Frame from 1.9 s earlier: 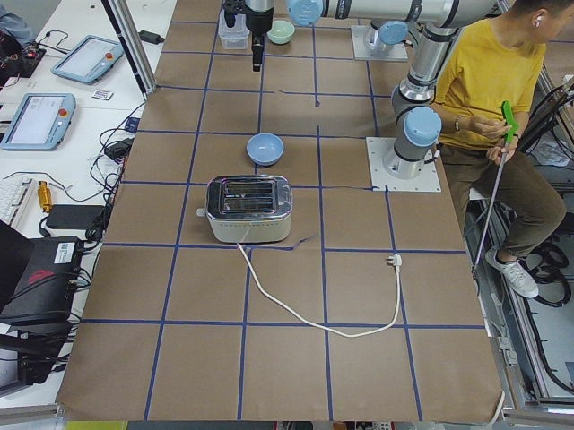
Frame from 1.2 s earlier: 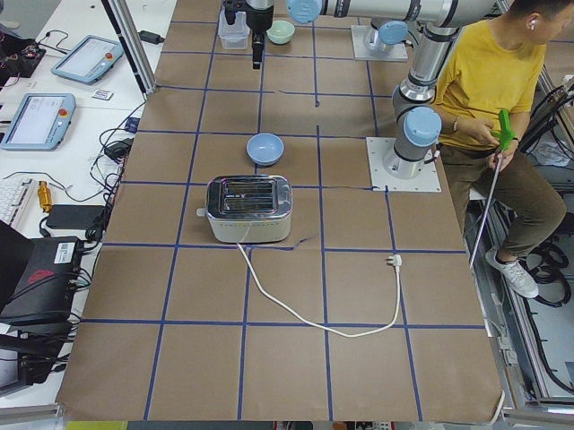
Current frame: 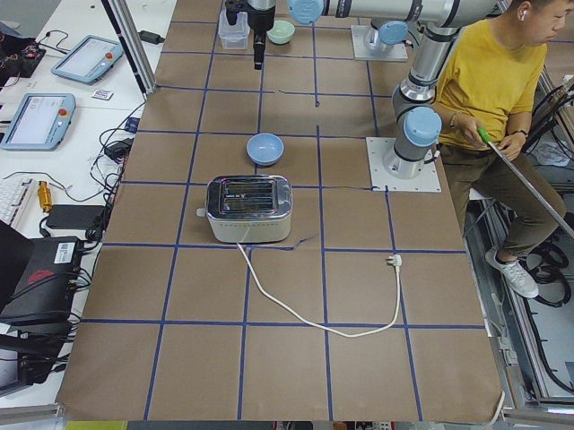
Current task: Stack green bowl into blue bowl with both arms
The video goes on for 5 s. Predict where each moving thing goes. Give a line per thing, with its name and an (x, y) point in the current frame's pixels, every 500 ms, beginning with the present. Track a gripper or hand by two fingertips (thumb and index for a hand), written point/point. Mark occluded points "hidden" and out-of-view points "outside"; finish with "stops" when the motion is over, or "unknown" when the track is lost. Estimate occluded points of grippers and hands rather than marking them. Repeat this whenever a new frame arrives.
blue bowl: (265, 149) (265, 149) (265, 149) (265, 149) (265, 149) (265, 149) (265, 149) (264, 140) (261, 124) (258, 107) (255, 90)
green bowl: (280, 32) (280, 32) (280, 32) (280, 32) (280, 32) (280, 32) (280, 32) (280, 32) (279, 28) (276, 17) (273, 6)
reacher stick with green handle: (531, 189) (541, 175) (550, 161) (551, 159) (551, 155) (548, 139) (551, 136) hidden hidden hidden hidden
left gripper: outside outside outside outside outside (273, 29)/(272, 23) (275, 36)/(274, 31) (277, 41)/(276, 37) (277, 38)/(276, 34) (274, 27)/(273, 23) (271, 16)/(271, 13)
right gripper: (257, 70)/(258, 64) (258, 71)/(259, 66) (258, 72)/(259, 67) (262, 110)/(262, 104) (265, 147)/(265, 139) (266, 167)/(266, 158) (267, 169)/(267, 162) (264, 158)/(264, 153) (258, 141)/(258, 136) (254, 121)/(254, 117) (250, 102)/(250, 98)
hand on the left: (483, 130)/(484, 145) (503, 133)/(505, 148) (523, 135)/(526, 150) (524, 135)/(529, 150) (524, 133)/(529, 148) (519, 126)/(526, 137) (525, 126)/(532, 136) outside outside outside outside

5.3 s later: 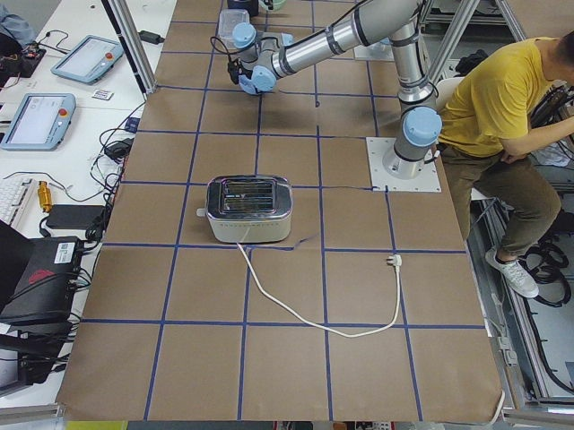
green bowl: (272, 1) hidden hidden hidden (258, 52) (253, 65) (253, 69) (252, 73) stops
left gripper: (270, 10)/(269, 7) outside outside outside (247, 59)/(249, 56) (239, 71)/(243, 69) (237, 63)/(239, 60) (234, 55)/(234, 52) (232, 47)/(231, 43) (233, 35)/(231, 30) outside
right gripper: (248, 91)/(248, 88) (248, 91)/(248, 87) (248, 91)/(248, 86) (255, 86)/(255, 81) (264, 79)/(265, 73) (270, 74)/(270, 69) stops

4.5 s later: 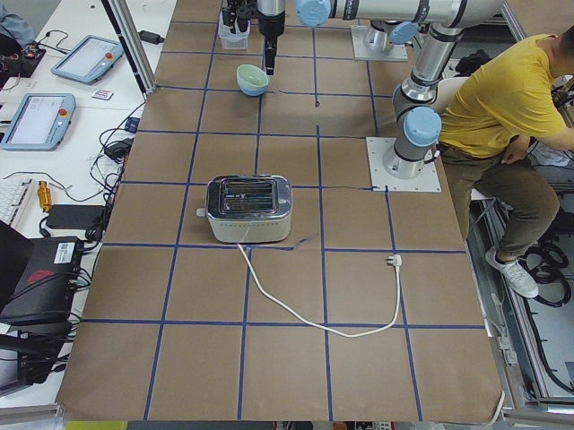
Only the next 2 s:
hand on the right: (507, 153)/(502, 163) outside outside outside (518, 150)/(518, 161)

